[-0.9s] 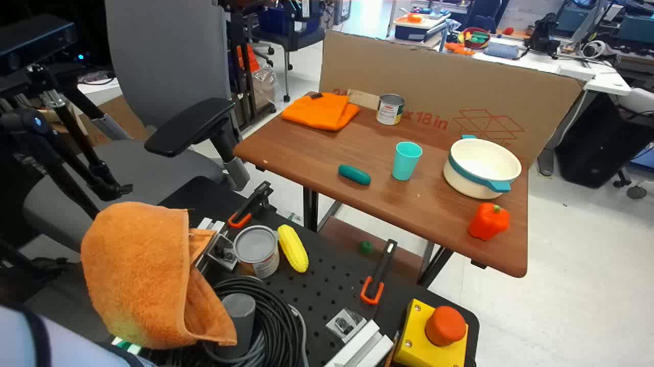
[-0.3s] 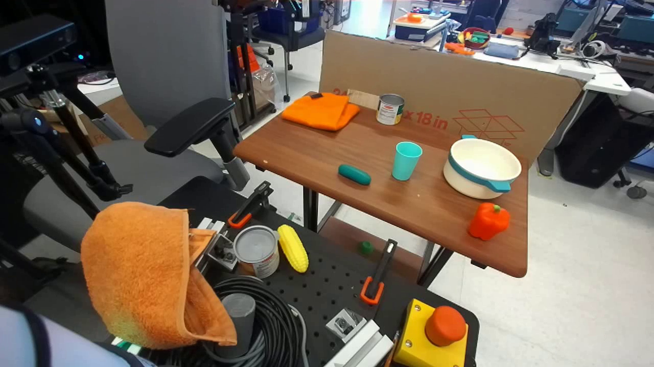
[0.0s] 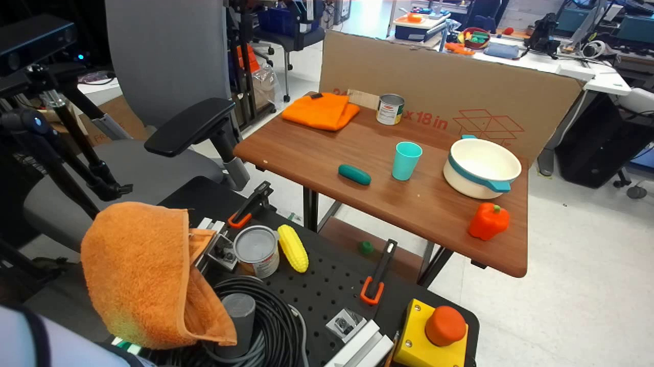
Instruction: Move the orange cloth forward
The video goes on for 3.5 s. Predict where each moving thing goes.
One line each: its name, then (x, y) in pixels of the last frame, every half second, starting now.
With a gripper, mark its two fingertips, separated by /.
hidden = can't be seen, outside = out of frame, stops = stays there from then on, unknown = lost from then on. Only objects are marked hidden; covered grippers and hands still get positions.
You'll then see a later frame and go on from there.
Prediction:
folded orange cloth: (321, 110) (321, 110) (321, 110) (311, 116) (302, 123) (293, 129) (284, 134) (275, 140)
black robot gripper: (269, 8)/(305, 22) (298, 40)/(334, 55) (322, 70)/(353, 80) (313, 88)/(345, 98) (304, 106)/(337, 117) (296, 122)/(328, 134) (285, 125)/(319, 130) (274, 128)/(310, 127)

